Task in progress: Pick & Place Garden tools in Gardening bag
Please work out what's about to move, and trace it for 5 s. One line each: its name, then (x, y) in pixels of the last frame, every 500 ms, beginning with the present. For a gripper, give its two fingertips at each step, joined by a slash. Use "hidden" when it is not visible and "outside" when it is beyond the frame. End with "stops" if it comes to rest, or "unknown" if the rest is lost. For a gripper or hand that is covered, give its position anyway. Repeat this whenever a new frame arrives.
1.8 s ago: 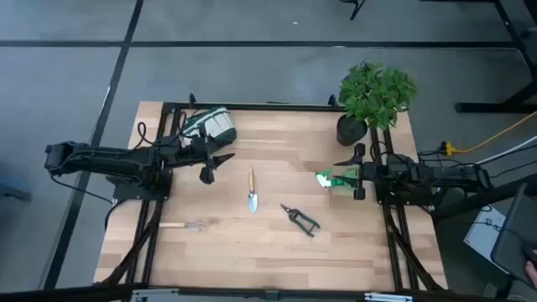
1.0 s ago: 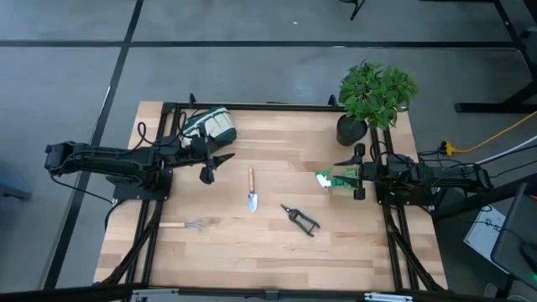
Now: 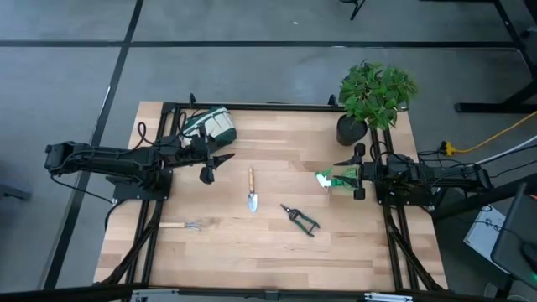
green and cream gardening bag: (208, 132) (208, 132) (208, 132) (208, 132) (208, 132) (208, 132) (211, 133) (219, 147) (225, 159) (230, 158) (242, 142)
robot's left gripper: (233, 144)/(235, 155) (233, 144)/(235, 155) (233, 144)/(235, 154) (217, 115)/(224, 122) (203, 105)/(210, 110) (200, 110)/(207, 114) (207, 119)/(211, 121) (220, 134)/(222, 135) (228, 147)/(228, 147) (233, 147)/(233, 147) (245, 129)/(245, 129)

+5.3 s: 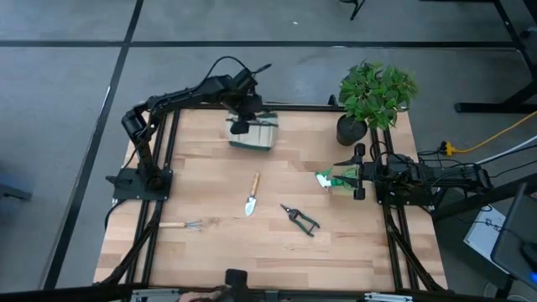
green and cream gardening bag: (253, 132) (260, 123) (264, 125) (266, 133) (269, 140) stops
robot's left gripper: (255, 120)/(255, 120) (262, 119)/(262, 119) (268, 120)/(268, 120) (272, 133)/(272, 133) (276, 143)/(276, 145) (277, 141)/(275, 151) (277, 137)/(275, 147) (276, 140)/(274, 150) (272, 159)/(271, 170) (270, 177)/(270, 188) (246, 198)/(249, 208)

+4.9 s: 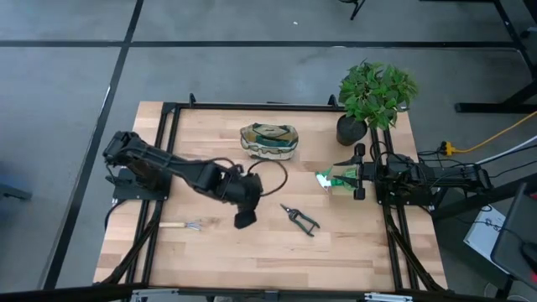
wooden-handled hand rake: (180, 225) (180, 225) hidden hidden hidden (178, 253) hidden hidden hidden hidden hidden
robot's left gripper: (252, 194)/(255, 204) (223, 222)/(226, 232) (188, 221)/(191, 232) (178, 219)/(180, 229) (178, 213)/(180, 223) (181, 215)/(183, 225) (187, 236)/(192, 245) (176, 251)/(181, 260) (175, 246)/(179, 255) (179, 247)/(181, 251) (190, 239)/(191, 242)

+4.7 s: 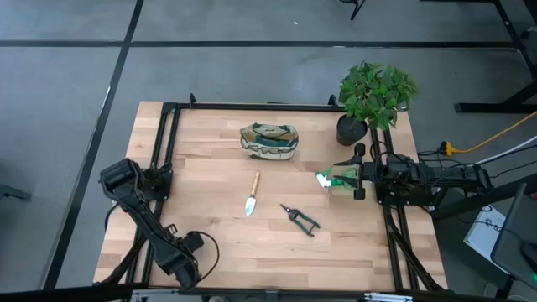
wooden-handled hand rake: hidden hidden hidden (261, 188) (289, 165) (287, 145) (284, 134) (282, 136) (281, 134) (277, 136) (274, 138)
robot's left gripper: (183, 245)/(184, 248) (201, 231)/(203, 234) (230, 206)/(231, 209) (265, 185)/(265, 188) (299, 162)/(300, 166) (300, 138)/(301, 142) (295, 130)/(296, 133) (288, 131)/(290, 134) (286, 128)/(287, 131) (281, 132)/(282, 135) (274, 138)/(274, 141)

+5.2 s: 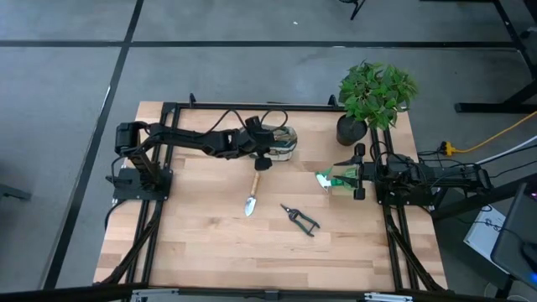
wooden-handled trowel: (253, 195) (253, 195) (253, 195) (253, 195) (253, 195) (253, 195) (253, 195) (252, 194) (251, 193) (254, 193) (267, 197)
robot's left gripper: (273, 137)/(274, 141) (273, 137)/(274, 141) (273, 136)/(274, 141) (281, 147)/(282, 153) (283, 176)/(283, 182) (265, 199)/(268, 205) (254, 187)/(260, 190) (251, 184)/(258, 187) (252, 184)/(258, 188) (254, 185)/(256, 187) (259, 188)/(261, 190)

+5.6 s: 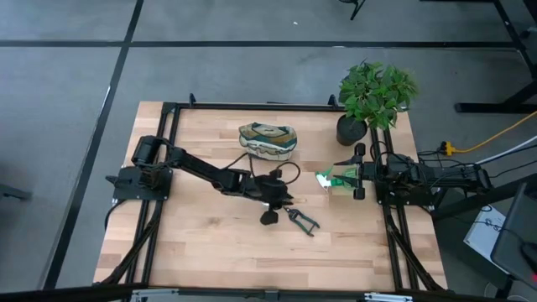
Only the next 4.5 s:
wooden-handled trowel: (284, 201) (303, 190) (315, 164) (307, 153) (298, 142) (297, 135) (298, 137) stops
robot's left gripper: (293, 200)/(292, 203) (312, 189)/(311, 192) (326, 162)/(326, 166) (317, 150)/(317, 153) (307, 137)/(308, 141) (307, 129)/(308, 133) (309, 134)/(309, 137) (307, 138)/(307, 141) (305, 130)/(306, 134) (305, 135)/(305, 138)

